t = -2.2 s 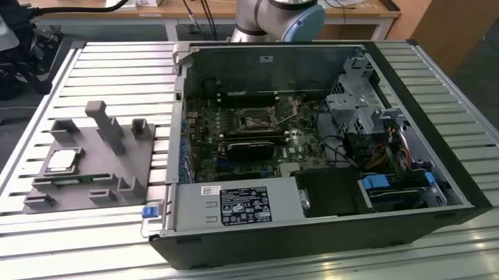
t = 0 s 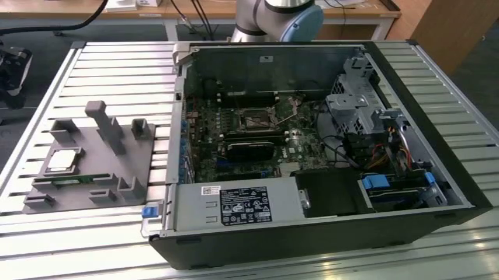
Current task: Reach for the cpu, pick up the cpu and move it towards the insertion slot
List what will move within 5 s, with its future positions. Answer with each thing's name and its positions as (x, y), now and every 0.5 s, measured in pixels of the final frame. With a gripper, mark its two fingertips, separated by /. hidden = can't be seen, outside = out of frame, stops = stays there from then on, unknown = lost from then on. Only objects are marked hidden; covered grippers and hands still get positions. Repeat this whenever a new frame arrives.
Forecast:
gripper: (20, 105)/(20, 105) (28, 111)/(17, 111) (35, 115)/(12, 117) (43, 118)/(9, 120) (46, 122)/(11, 124) (49, 125)/(15, 127) (52, 128)/(17, 130) (54, 131)/(21, 133) (57, 134)/(24, 136) (60, 137)/(27, 139) (62, 140)/(30, 142)

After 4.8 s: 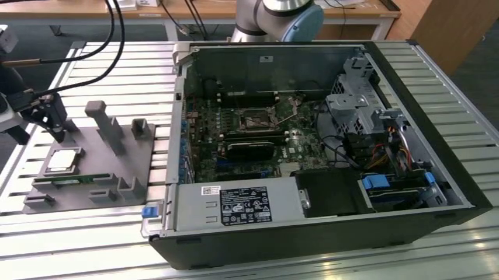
gripper: (61, 139)/(29, 141) (63, 142)/(31, 144) (65, 144)/(34, 147) (67, 146)/(36, 148) (68, 147)/(37, 150) (69, 148)/(38, 150) (70, 149)/(40, 152) (73, 151)/(43, 154) (75, 154)/(45, 156) (75, 155)/(45, 157) (75, 156)/(42, 159)

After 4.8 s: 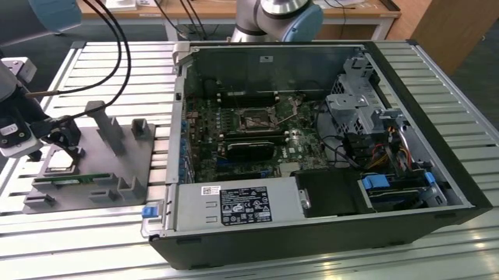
gripper: (74, 156)/(42, 158) (76, 157)/(43, 160) (77, 158)/(45, 160) (79, 159)/(47, 162) (78, 161)/(50, 163) (78, 161)/(51, 163) (76, 161)/(53, 163) (74, 159)/(51, 161) (73, 157)/(49, 159) stops

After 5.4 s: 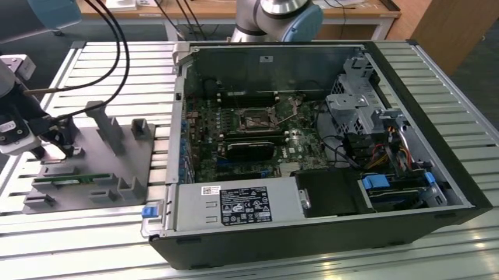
square silver CPU: (54, 152) (52, 150) (49, 148) (47, 146) (46, 144) (45, 143) (44, 142) (43, 141) stops
gripper: (70, 154)/(46, 156) (68, 152)/(44, 154) (66, 150)/(42, 152) (64, 147)/(39, 149) (63, 146)/(38, 148) (62, 145)/(37, 147) (61, 144)/(36, 146) (61, 143)/(35, 145) stops

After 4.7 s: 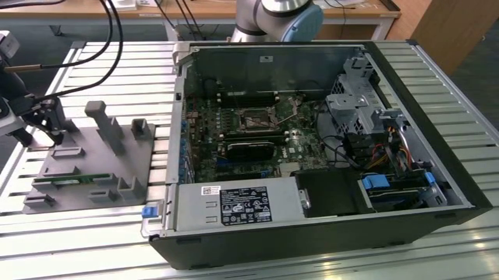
square silver CPU: (41, 139) (40, 138) (39, 136) (37, 134) (36, 132) (35, 131) (33, 130) (32, 128) (31, 127) (29, 125) (27, 122)
gripper: (59, 141)/(33, 143) (58, 140)/(32, 142) (57, 138)/(31, 140) (55, 136)/(29, 138) (54, 135)/(28, 136) (53, 133)/(26, 135) (52, 131)/(25, 133) (51, 130)/(24, 132) (50, 129)/(23, 130) (49, 127)/(21, 129) (46, 124)/(18, 126)

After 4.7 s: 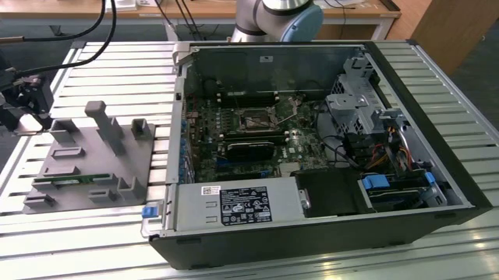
square silver CPU: (29, 124) (26, 121) (24, 118) (22, 116) (21, 115) (19, 113) (17, 111) (15, 109) (14, 107) (11, 103) (7, 99)
gripper: (48, 126)/(20, 128) (45, 123)/(17, 124) (44, 120)/(15, 122) (42, 118)/(13, 120) (41, 117)/(12, 119) (40, 116)/(11, 117) (38, 113)/(8, 114) (36, 111)/(6, 112) (35, 109)/(5, 111) (33, 107)/(2, 109) (28, 102)/outside

